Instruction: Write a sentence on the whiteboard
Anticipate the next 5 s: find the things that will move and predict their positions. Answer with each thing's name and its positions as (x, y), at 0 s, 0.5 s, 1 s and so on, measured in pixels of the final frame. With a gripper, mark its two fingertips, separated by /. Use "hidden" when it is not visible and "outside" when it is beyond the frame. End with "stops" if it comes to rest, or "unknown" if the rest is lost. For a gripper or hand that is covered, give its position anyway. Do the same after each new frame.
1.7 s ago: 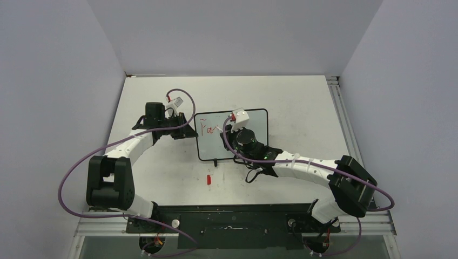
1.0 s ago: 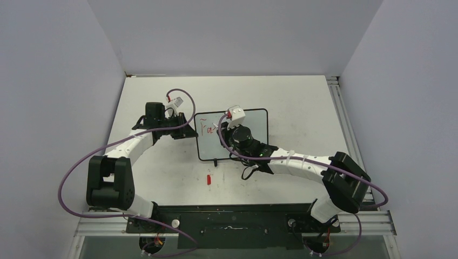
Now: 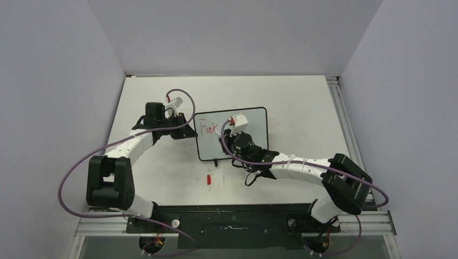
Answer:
white marker with red tip: (221, 137) (221, 136) (223, 131) (225, 125) (225, 125) (225, 129) (225, 134) (225, 139) (225, 136) (226, 134) (228, 135)
robot's right gripper: (221, 138)/(224, 137) (222, 139)/(225, 138) (224, 135)/(226, 134) (224, 126)/(227, 125) (224, 126)/(227, 125) (225, 130)/(228, 129) (224, 140)/(227, 139) (224, 140)/(227, 139) (225, 138)/(227, 137) (225, 136)/(228, 135) (228, 134)/(231, 134)

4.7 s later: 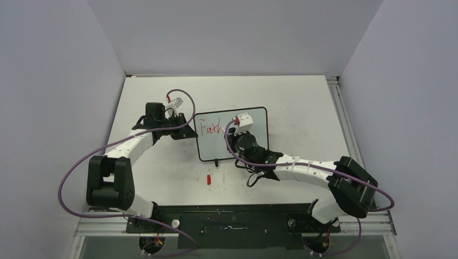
white marker with red tip: (227, 134) (230, 135) (231, 138) (235, 136) (239, 132) (239, 132) (238, 134) (238, 138) (238, 133) stops
robot's right gripper: (226, 135)/(229, 134) (229, 136)/(232, 135) (229, 141)/(232, 140) (232, 137)/(235, 137) (238, 133)/(241, 132) (237, 134)/(240, 133) (237, 135)/(240, 135) (237, 140)/(240, 139) (237, 134)/(240, 133) stops

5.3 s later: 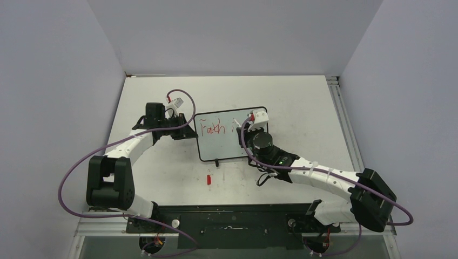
white marker with red tip: (240, 127) (241, 130) (241, 131) (241, 134) (241, 137) (241, 136) (243, 133) (244, 133) (245, 134) (247, 137) (250, 135)
robot's right gripper: (238, 128)/(241, 127) (240, 132)/(243, 131) (240, 133)/(243, 132) (240, 137)/(243, 136) (240, 140)/(243, 139) (240, 139)/(243, 138) (241, 135)/(244, 134) (242, 134)/(245, 134) (244, 136)/(247, 136) (244, 139)/(247, 139) (249, 136)/(252, 135)

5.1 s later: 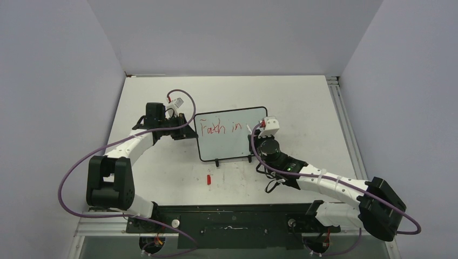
robot's right gripper: (250, 135)/(253, 135) (250, 134)/(253, 133) (250, 133)/(253, 133) (252, 138)/(255, 138) (253, 134)/(256, 134) (254, 132)/(257, 132) (253, 135)/(256, 135) (247, 148)/(250, 147) (256, 136)/(259, 136) stops

